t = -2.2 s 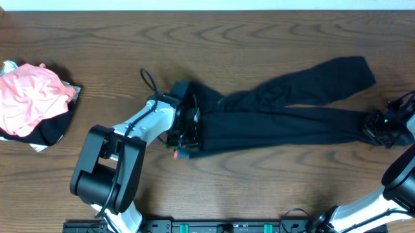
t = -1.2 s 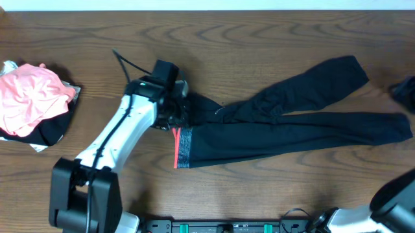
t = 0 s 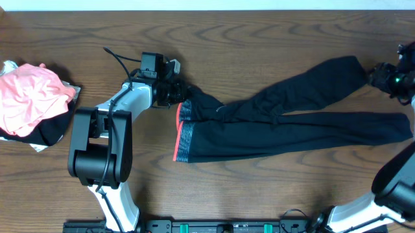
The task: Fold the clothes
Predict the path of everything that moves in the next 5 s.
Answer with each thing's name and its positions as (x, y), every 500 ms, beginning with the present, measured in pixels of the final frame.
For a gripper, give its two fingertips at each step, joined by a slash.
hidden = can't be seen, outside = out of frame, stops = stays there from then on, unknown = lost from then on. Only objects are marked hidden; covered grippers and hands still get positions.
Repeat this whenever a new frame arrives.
dark leggings with red waistband: (276, 119) (276, 119) (278, 113) (280, 107) stops
robot's left gripper: (189, 93)/(190, 93) (194, 92)/(195, 92) (194, 93)/(195, 92) (188, 88)/(189, 87) (179, 81)/(180, 80) (179, 83)/(181, 82) (181, 88)/(182, 87) (187, 89)/(188, 89) stops
robot's right gripper: (367, 73)/(383, 80) (352, 73)/(371, 81) (346, 71)/(358, 76) (351, 65)/(351, 65) (381, 44)/(382, 45) (376, 54)/(380, 60) (345, 54)/(353, 59) (357, 26)/(376, 30) (341, 54)/(359, 59) (334, 55)/(353, 61) (340, 59)/(340, 59)

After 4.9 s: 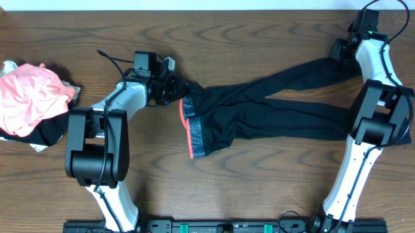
dark leggings with red waistband: (281, 107) (281, 107) (282, 111) (284, 117) (284, 117) (284, 117) (285, 112) stops
robot's left gripper: (188, 91)/(189, 91) (188, 91)/(189, 90) (188, 91)/(189, 91) (188, 94)/(189, 93) (188, 94)/(189, 93) (188, 94)/(189, 93) (188, 94)/(189, 94) (188, 95)/(189, 94) (187, 87)/(191, 86) (184, 80)/(195, 77) (193, 82)/(193, 82)
robot's right gripper: (337, 57)/(343, 59) (338, 45)/(340, 46) (383, 66)/(385, 68) (387, 98)/(395, 105) (383, 87)/(395, 98) (374, 105)/(374, 105) (386, 43)/(387, 45) (397, 88)/(401, 91) (385, 81)/(389, 84) (362, 95)/(365, 97) (364, 80)/(366, 82)

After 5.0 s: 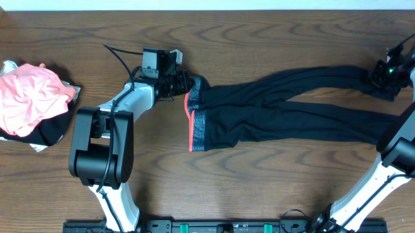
dark leggings with red waistband: (284, 109) (284, 109) (280, 106) (274, 98) (272, 96) (272, 96) (272, 96) (273, 96) (274, 101) (267, 101) (264, 102)
robot's left gripper: (193, 82)/(193, 82) (186, 80)/(187, 80) (182, 69)/(183, 69) (168, 59)/(168, 58) (156, 62)/(168, 58) (174, 100)/(188, 100) (180, 100)/(193, 101) (192, 107)/(197, 108) (190, 118)/(191, 118) (171, 104)/(171, 104) (167, 105)/(167, 105)
robot's right gripper: (364, 80)/(366, 82) (371, 73)/(373, 75) (364, 88)/(367, 90) (359, 83)/(369, 89) (369, 80)/(383, 89) (380, 113)/(396, 124) (371, 127)/(385, 138) (372, 127)/(387, 139) (376, 128)/(391, 140) (380, 127)/(396, 141) (379, 118)/(392, 132)

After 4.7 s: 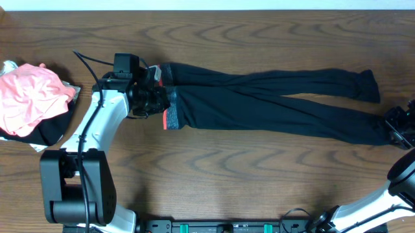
dark leggings with red waistband: (265, 102) (263, 102) (263, 102) (263, 102) (259, 95) (253, 83) (257, 96) (262, 98) (268, 100) (272, 102) (272, 102)
robot's left gripper: (168, 104)/(169, 104) (167, 105)/(167, 105) (167, 105)/(168, 105) (167, 105)/(167, 105) (167, 101)/(167, 101) (148, 72)/(149, 72) (130, 69)/(137, 68) (151, 78)/(162, 77) (184, 108)/(194, 108) (179, 112)/(189, 111) (187, 115)/(197, 114)
robot's right gripper: (376, 127)/(390, 141) (379, 117)/(391, 131) (387, 123)/(400, 138) (378, 126)/(387, 136) (380, 123)/(380, 123) outside outside outside outside stops

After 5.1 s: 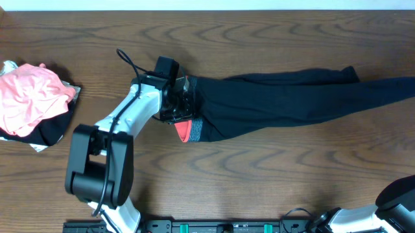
dark leggings with red waistband: (272, 102) (272, 102) (272, 102) (272, 102) (273, 101) (276, 98) (268, 86) (266, 103) (250, 119) (246, 123) (245, 124)
robot's left gripper: (188, 118)/(198, 116) (189, 121)/(197, 118) (182, 124)/(190, 121) (191, 120)/(200, 117) (196, 112)/(203, 109) (195, 104)/(196, 104) (146, 70)/(147, 70) (156, 117)/(156, 117) (154, 138)/(157, 137) (149, 138)/(164, 134) (159, 126)/(174, 124)
robot's right gripper: outside outside outside outside outside outside outside (413, 97)/(413, 97) (394, 123)/(394, 123) (390, 123)/(393, 126) (377, 111)/(380, 114)

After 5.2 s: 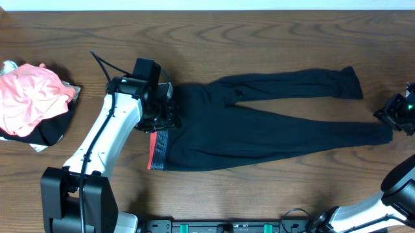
robot's left gripper: (165, 126)/(181, 125) (168, 135)/(182, 134) (168, 141)/(182, 140) (165, 139)/(180, 138) stops
robot's right gripper: (376, 113)/(379, 117) (386, 114)/(391, 119) (379, 127)/(384, 132) (386, 126)/(390, 133) (385, 126)/(389, 133) (388, 124)/(393, 131) (390, 127)/(394, 133) (388, 129)/(392, 134) (387, 126)/(387, 126) (392, 112)/(392, 112) (377, 101)/(384, 109)

